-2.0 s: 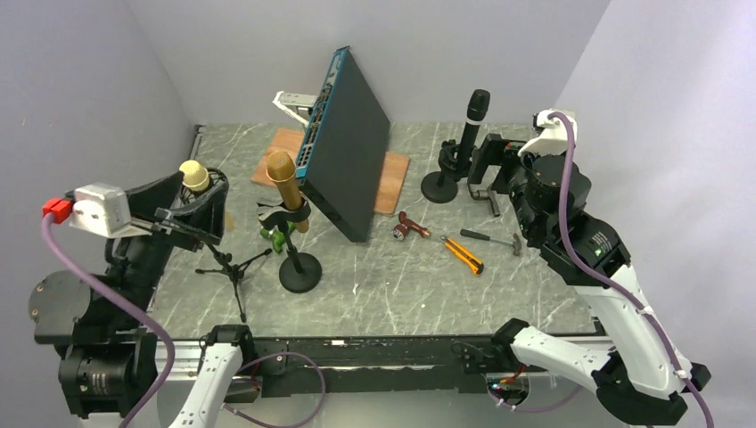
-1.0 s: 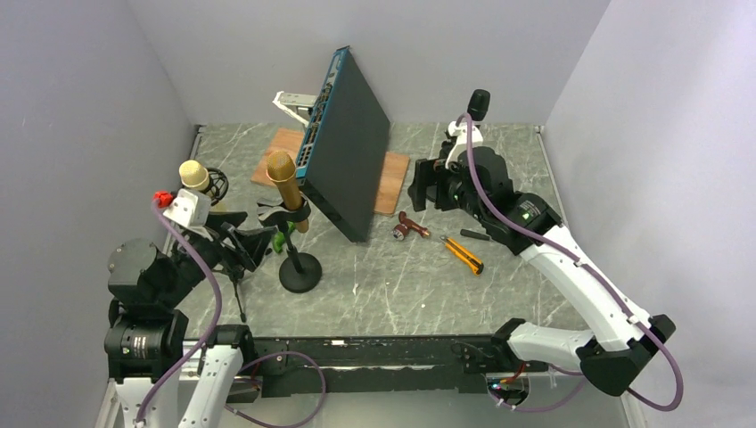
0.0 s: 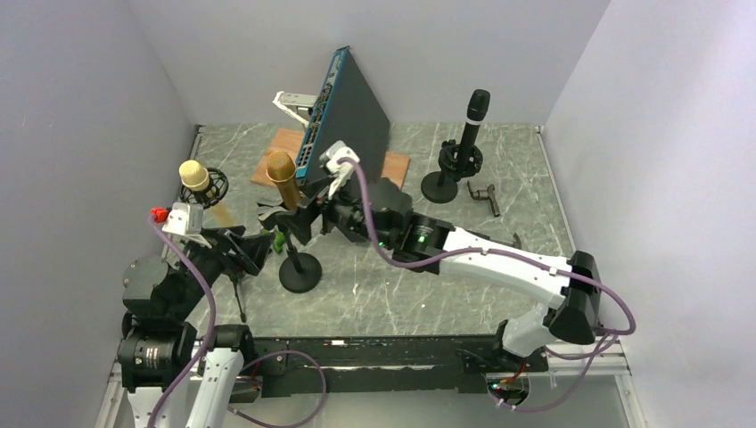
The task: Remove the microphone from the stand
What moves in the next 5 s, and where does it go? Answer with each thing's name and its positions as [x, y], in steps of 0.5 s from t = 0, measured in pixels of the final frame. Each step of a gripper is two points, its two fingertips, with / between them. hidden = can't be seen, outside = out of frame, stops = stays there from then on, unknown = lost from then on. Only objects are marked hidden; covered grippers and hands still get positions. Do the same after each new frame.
gold microphone: [288, 190] [288, 192] [284, 193] [280, 193] [282, 187] [284, 186] [285, 186] [302, 152] [377, 154] [384, 207] [388, 245]
black round-base stand with clip: [294, 251] [293, 251] [292, 252] [287, 251] [293, 252] [293, 252] [295, 252] [295, 253] [295, 254] [293, 275] [293, 284]
robot's left gripper: [244, 226]/[272, 231] [237, 231]/[264, 234] [246, 236]/[272, 240] [242, 227]/[269, 231] [252, 210]/[280, 223] [267, 212]/[288, 226] [271, 216]/[280, 222] [270, 217]/[284, 227] stops
robot's right gripper: [277, 214]/[306, 186] [270, 191]/[298, 172] [271, 194]/[284, 184] [265, 200]/[273, 187] [269, 201]/[275, 188] [271, 201]/[277, 189] [271, 203]/[277, 191] [268, 149]/[277, 136] [362, 154]/[376, 146] [372, 214]/[384, 208] [375, 240]/[386, 238]

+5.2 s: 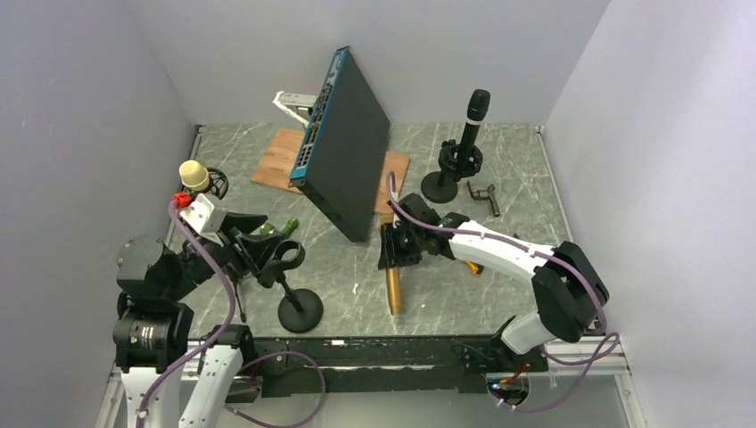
gold microphone: [391, 264] [391, 277] [392, 278] [400, 278] stops
robot's left gripper: [268, 216]/[284, 231] [261, 219]/[277, 229] [263, 226]/[278, 236] [278, 236]/[285, 242] [286, 251]/[288, 252] [283, 257]/[290, 260] [254, 223]/[271, 228] [185, 212]/[209, 207] [176, 178]/[206, 168] [178, 170]/[203, 162] [182, 176]/[207, 168]
robot's right gripper: [380, 266]/[391, 265] [384, 280]/[397, 280] [375, 266]/[404, 261] [340, 237]/[359, 224] [313, 239]/[326, 225] [314, 243]/[328, 229] [328, 244]/[352, 231] [346, 229]/[371, 215] [349, 236]/[373, 220] stops

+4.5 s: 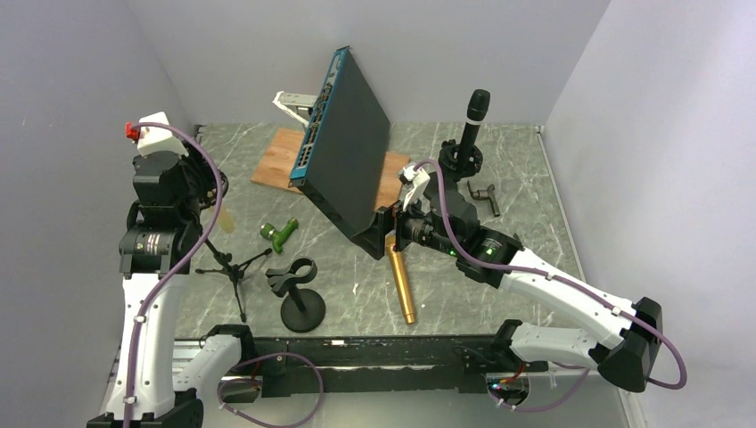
cream microphone: [209, 196] [209, 196] [209, 196] [206, 192] [179, 166] [148, 169] [265, 209] [354, 253] [366, 271] [375, 287] [376, 286]
robot's left gripper: [178, 171]/[203, 162] [182, 176]/[206, 168] [182, 178]/[208, 169] [185, 176]/[207, 169] [157, 146]/[182, 137] [95, 153]/[124, 146] [262, 141]/[277, 144] [349, 220]/[362, 222] [370, 245]/[386, 246] [372, 257]/[388, 257] [374, 254]/[390, 255]
robot's right gripper: [353, 237]/[378, 219] [353, 239]/[379, 221] [354, 238]/[379, 221] [354, 238]/[379, 221] [354, 239]/[379, 221] [352, 239]/[378, 223] [356, 239]/[382, 222] [394, 228]/[422, 213] [408, 225]/[438, 212] [409, 226]/[439, 214] [404, 230]/[434, 217]

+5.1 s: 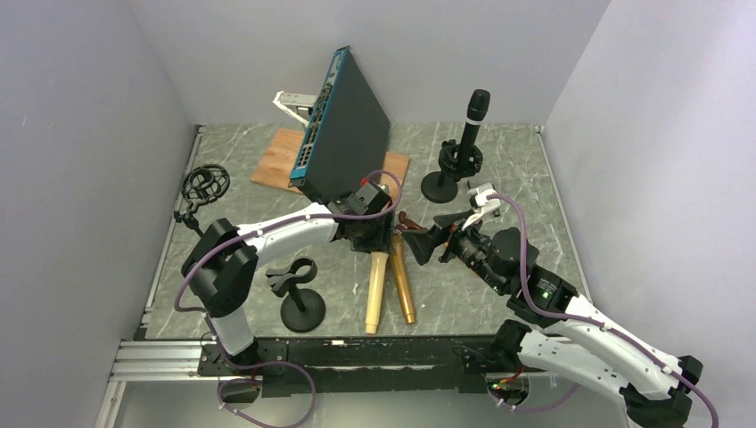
cream microphone: [377, 284] [355, 292] [333, 296] stops
robot's left gripper: [372, 251]/[391, 252] [373, 233]/[389, 234] [346, 198]/[365, 204] [241, 209]/[264, 210] [194, 234]/[213, 229] [192, 244]/[228, 235] [197, 238]/[218, 230] [201, 243]/[223, 235] [201, 241]/[212, 236] [204, 233]/[205, 232] [209, 233]/[209, 233]
robot's right gripper: [404, 230]/[434, 217] [404, 230]/[434, 217] [403, 231]/[433, 217] [396, 235]/[425, 220] [374, 241]/[400, 225] [363, 249]/[386, 232] [356, 249]/[379, 233] stops

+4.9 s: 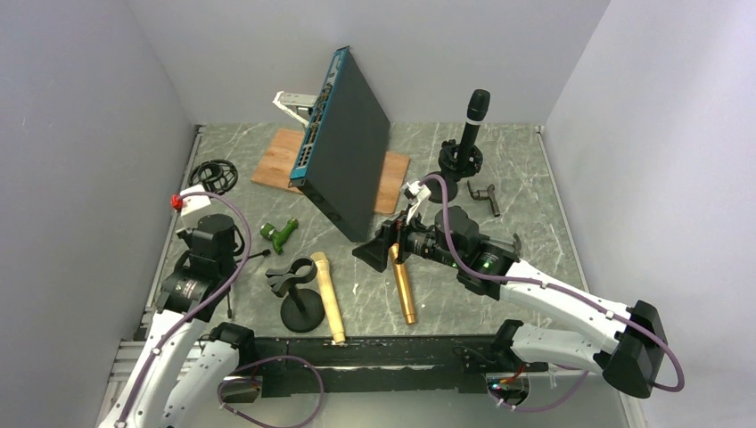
black tripod stand with shock mount: [217, 231] [234, 227] [261, 224] [278, 224] [280, 225] [280, 224] [279, 223] [280, 222] [279, 221] [257, 218] [242, 214]
robot's left gripper: [208, 232]/[208, 232] [227, 232]/[227, 232] [255, 224]/[255, 224] [277, 224]/[277, 224] [271, 240]/[292, 234] [240, 222]/[266, 218] [250, 213]/[273, 211] [262, 216]/[281, 214] [277, 217]/[280, 217] [255, 217]/[257, 217] [233, 207]/[234, 207]
robot's right gripper: [353, 250]/[375, 233] [348, 250]/[370, 235] [332, 250]/[353, 247] [320, 252]/[338, 255] [310, 256]/[329, 260] [302, 248]/[320, 252] [287, 245]/[303, 249] [279, 245]/[295, 249] [291, 249]/[307, 252] [288, 244]/[305, 244] [266, 230]/[284, 227]

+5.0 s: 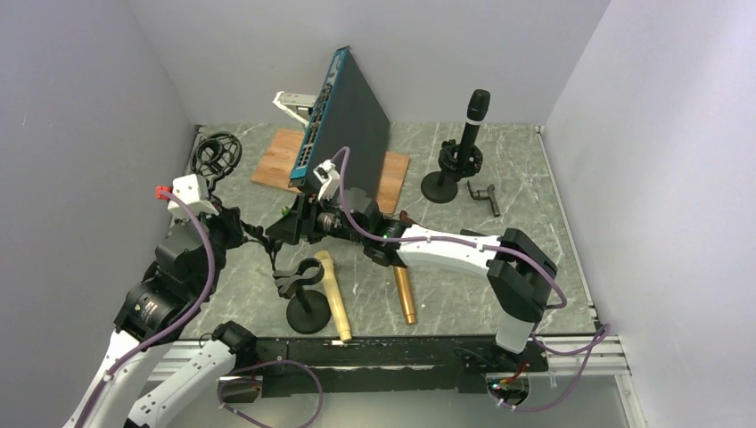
robot's right gripper: [266, 232]/[283, 228] [249, 237]/[262, 233] [251, 238]/[264, 234] [253, 237]/[259, 234] [250, 242]/[254, 237] [251, 244]/[253, 235] [247, 247]/[254, 220] [260, 215]/[288, 186] [248, 239]/[264, 231] [242, 240]/[255, 234] [241, 245]/[250, 239]

